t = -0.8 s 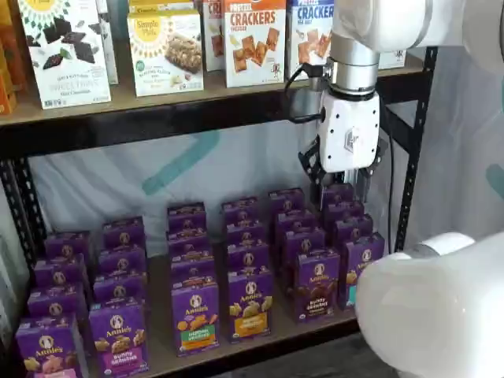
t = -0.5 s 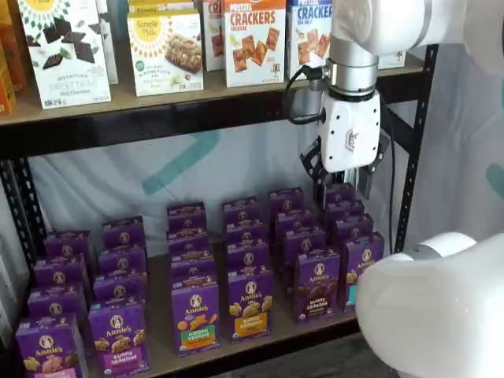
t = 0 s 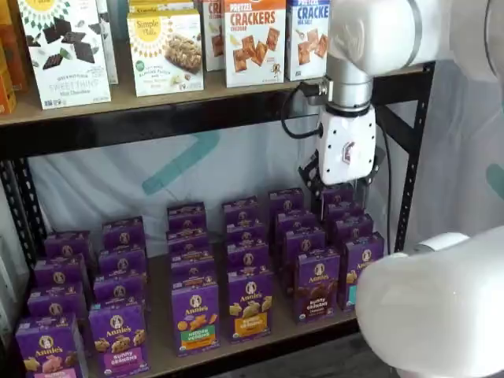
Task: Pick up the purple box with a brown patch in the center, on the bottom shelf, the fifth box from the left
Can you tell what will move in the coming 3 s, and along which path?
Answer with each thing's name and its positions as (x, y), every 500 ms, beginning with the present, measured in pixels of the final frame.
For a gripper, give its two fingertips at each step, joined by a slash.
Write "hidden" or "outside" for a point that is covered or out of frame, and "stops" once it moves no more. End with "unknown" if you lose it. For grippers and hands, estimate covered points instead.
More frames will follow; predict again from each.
white robot gripper with black fingers: (321, 220)/(365, 210) (313, 240)/(353, 235) (309, 249)/(348, 243) (305, 258)/(342, 251) (301, 269)/(339, 260) (299, 278)/(337, 268) (297, 280)/(335, 272)

